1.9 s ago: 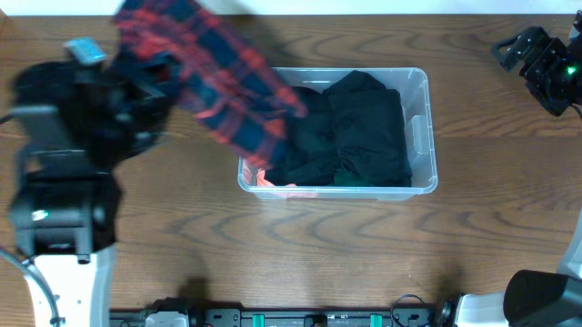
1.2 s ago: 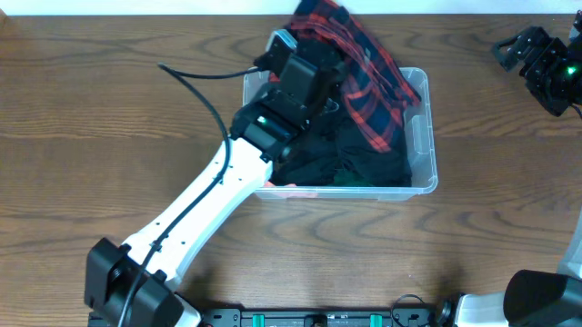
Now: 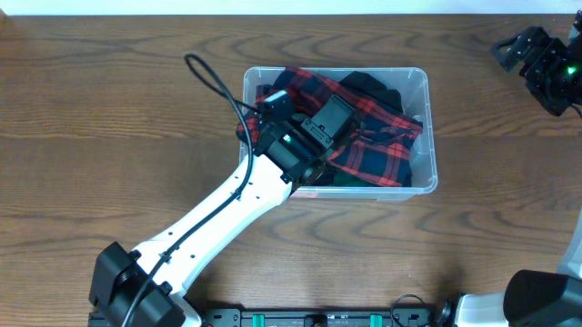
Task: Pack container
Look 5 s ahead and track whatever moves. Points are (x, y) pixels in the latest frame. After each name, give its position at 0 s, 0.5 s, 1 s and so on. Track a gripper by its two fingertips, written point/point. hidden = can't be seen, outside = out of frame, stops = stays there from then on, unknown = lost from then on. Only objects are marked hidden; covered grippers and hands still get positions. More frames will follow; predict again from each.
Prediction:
red and navy plaid shirt: (336, 125) (339, 129) (346, 136) (353, 144) (360, 151) (357, 150) (351, 147) (352, 148) (346, 147) (314, 134) (286, 124)
clear plastic bin of clothes: (336, 131) (337, 131) (338, 131) (349, 137) (360, 143) (360, 144) (357, 143) (357, 143) (351, 142) (319, 132) (292, 123)
robot's left gripper: (272, 151)/(316, 132) (270, 80)/(322, 91) (270, 123)/(301, 132) (287, 129)/(317, 141) (303, 153)/(332, 162) (286, 150)/(315, 155) (303, 90)/(335, 96) (304, 119)/(330, 127) (349, 116)/(378, 128) (341, 144)/(367, 155) (287, 121)/(312, 132)

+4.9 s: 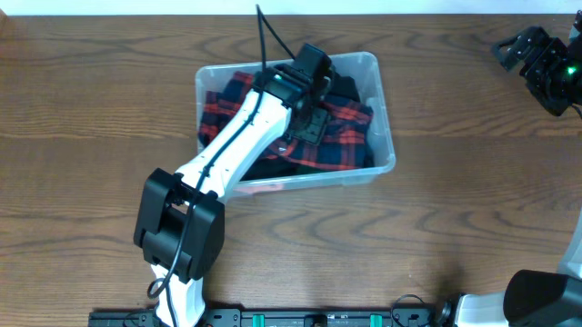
red and navy plaid shirt: (287, 124) (285, 123) (299, 132) stops
clear plastic bin of clothes: (294, 124) (290, 122) (306, 131) stops
robot's left gripper: (290, 122)/(316, 132) (296, 126)/(325, 140) (313, 138)/(348, 158) (172, 60)/(235, 65) (32, 117)/(101, 88) stops
robot's right gripper: (505, 50)/(533, 84) (505, 50)/(533, 84) (505, 50)/(533, 84) (505, 50)/(533, 84) (505, 50)/(533, 84) (505, 50)/(533, 84) (486, 64)/(533, 87) (456, 144)/(511, 149) (430, 199)/(477, 202) (433, 196)/(481, 199) (433, 196)/(481, 199)

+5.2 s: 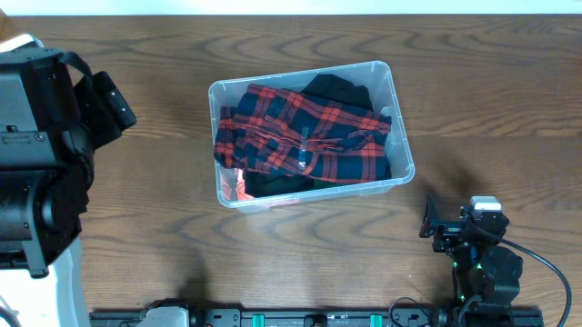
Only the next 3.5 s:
robot's left gripper: (33, 118)/(101, 88) (31, 129)/(99, 99) (109, 166)/(166, 156) (144, 193)/(194, 190) (160, 192)/(207, 191) stops

